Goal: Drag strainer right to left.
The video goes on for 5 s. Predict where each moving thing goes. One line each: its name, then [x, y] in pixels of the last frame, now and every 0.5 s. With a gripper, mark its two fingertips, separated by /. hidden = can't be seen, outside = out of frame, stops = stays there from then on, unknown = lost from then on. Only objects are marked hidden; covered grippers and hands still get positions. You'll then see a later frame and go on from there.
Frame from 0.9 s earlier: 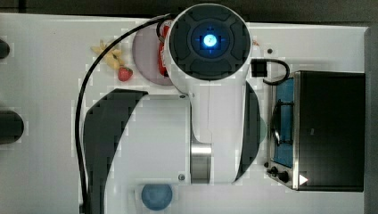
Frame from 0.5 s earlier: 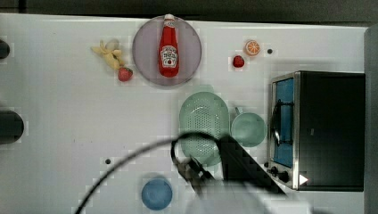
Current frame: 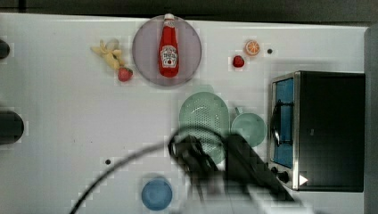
green oval strainer: [204, 128] [204, 128] [204, 128] [204, 128] [196, 129] [177, 130] [155, 135] [136, 133] [119, 134] [102, 135] [83, 133]
gripper: [225, 185]/[193, 146] [205, 148]/[191, 123] [197, 145]/[193, 120] [195, 139]/[193, 114] [179, 144]/[177, 121] [158, 144]/[156, 120] [135, 145]/[134, 121] [118, 143]/[118, 119] [103, 148]/[103, 124] [85, 148]/[86, 124] [76, 145]/[78, 121]

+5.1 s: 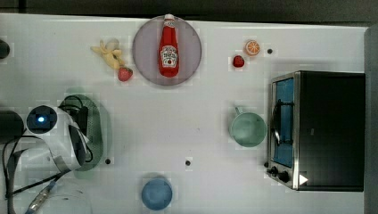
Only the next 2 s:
gripper: [73, 145]/[75, 121] [70, 143]/[71, 118] [88, 134]/[75, 109] [200, 90]/[173, 53] [330, 144]/[310, 103]

